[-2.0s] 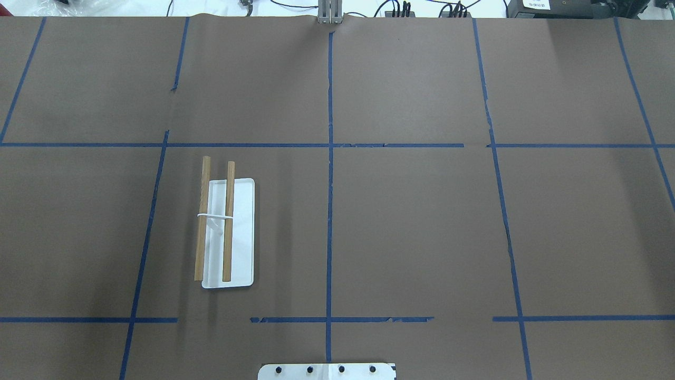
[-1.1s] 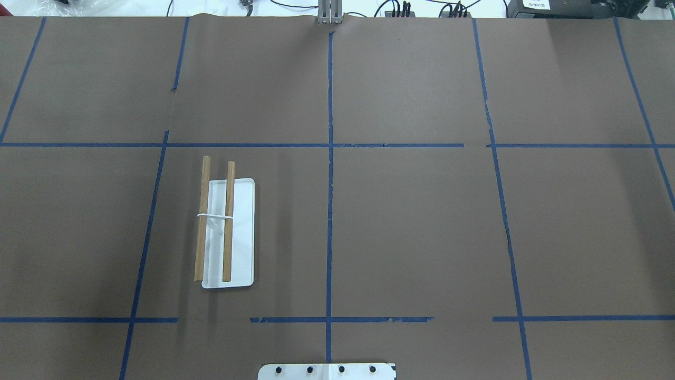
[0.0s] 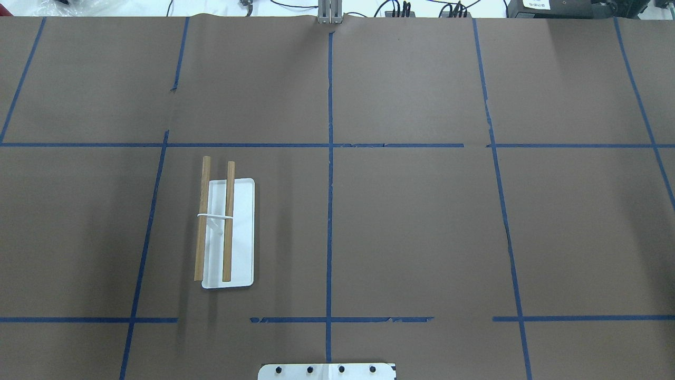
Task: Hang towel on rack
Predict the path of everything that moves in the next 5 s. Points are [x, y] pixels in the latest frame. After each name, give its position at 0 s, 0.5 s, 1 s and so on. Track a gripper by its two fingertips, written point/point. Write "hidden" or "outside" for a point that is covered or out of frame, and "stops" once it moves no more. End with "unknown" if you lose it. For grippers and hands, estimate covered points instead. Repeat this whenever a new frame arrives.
purple towel: hidden hidden hidden hidden hidden hidden hidden hidden hidden [646, 205] [592, 171]
robot's left gripper: outside outside outside outside outside outside outside outside outside [1, 53]/[31, 73] [122, 56]/[157, 58]
robot's right gripper: outside outside outside outside outside outside outside outside outside [649, 183]/[650, 183] [611, 134]/[612, 134]

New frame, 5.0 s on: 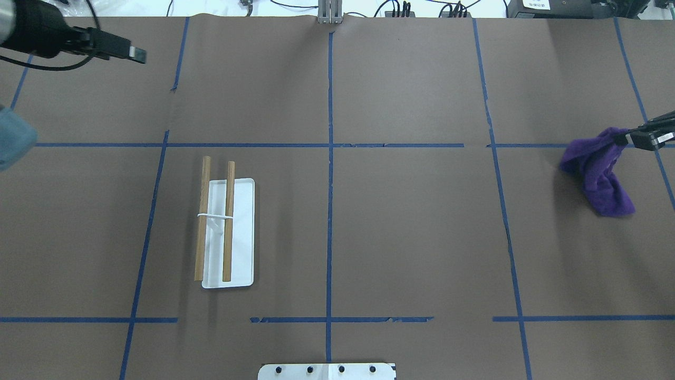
purple towel: [598, 172] [526, 159] [453, 160] [411, 168] [400, 166] [378, 182] [374, 180] [374, 180] [371, 184] [352, 188] [322, 197]
robot's left gripper: [112, 55]/[145, 58] [242, 89]/[284, 73] [334, 117]/[366, 94] [341, 129]/[368, 109] [335, 155]/[363, 134] [344, 168]/[372, 145] [344, 170]/[370, 147] [354, 164]/[366, 153] [353, 161]/[353, 160] [347, 163]/[347, 163] [307, 170]/[308, 170]
robot's right gripper: [613, 137]/[613, 136] [565, 118]/[566, 117] [478, 127]/[479, 126] [427, 137]/[428, 136] [409, 137]/[410, 136] [392, 147]/[393, 146] [385, 149]/[386, 148] [383, 147]/[384, 147] [383, 148]/[384, 147] [374, 167]/[393, 153] [395, 177]/[437, 150]

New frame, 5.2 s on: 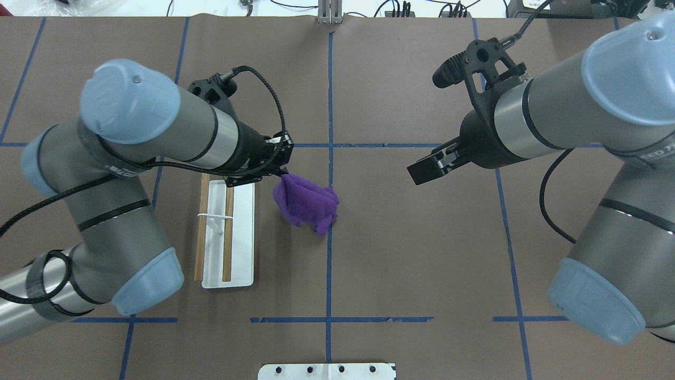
purple towel: [306, 203] [266, 202] [232, 198] [217, 196] stops
robot's left gripper: [272, 170]/[272, 170] [205, 179]/[205, 179] [171, 179]/[172, 179] [166, 177]/[166, 177] [146, 164]/[172, 171] [61, 116]/[102, 133] outside outside outside outside outside
robot's right gripper: [421, 168]/[463, 142] [501, 147]/[537, 115] [561, 140]/[593, 105] [572, 140]/[604, 105] [612, 140]/[649, 110] outside outside outside outside stops

